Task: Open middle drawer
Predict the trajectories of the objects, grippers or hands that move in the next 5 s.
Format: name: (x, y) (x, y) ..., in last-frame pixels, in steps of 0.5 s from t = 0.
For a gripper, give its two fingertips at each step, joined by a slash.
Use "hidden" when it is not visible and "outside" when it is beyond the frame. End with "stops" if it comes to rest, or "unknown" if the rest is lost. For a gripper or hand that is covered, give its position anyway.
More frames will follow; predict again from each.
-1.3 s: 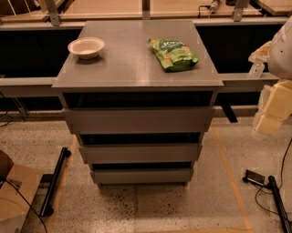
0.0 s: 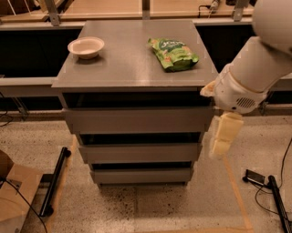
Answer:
robot gripper: (219, 153)/(213, 156) (187, 168)/(183, 169) (177, 173)/(173, 173) (173, 178)/(170, 178) (171, 180)/(169, 180) (170, 181)/(167, 181) (169, 184)/(167, 183) (170, 182)/(168, 181) (173, 176)/(171, 175) (173, 170)/(170, 169) (170, 170)/(168, 169)

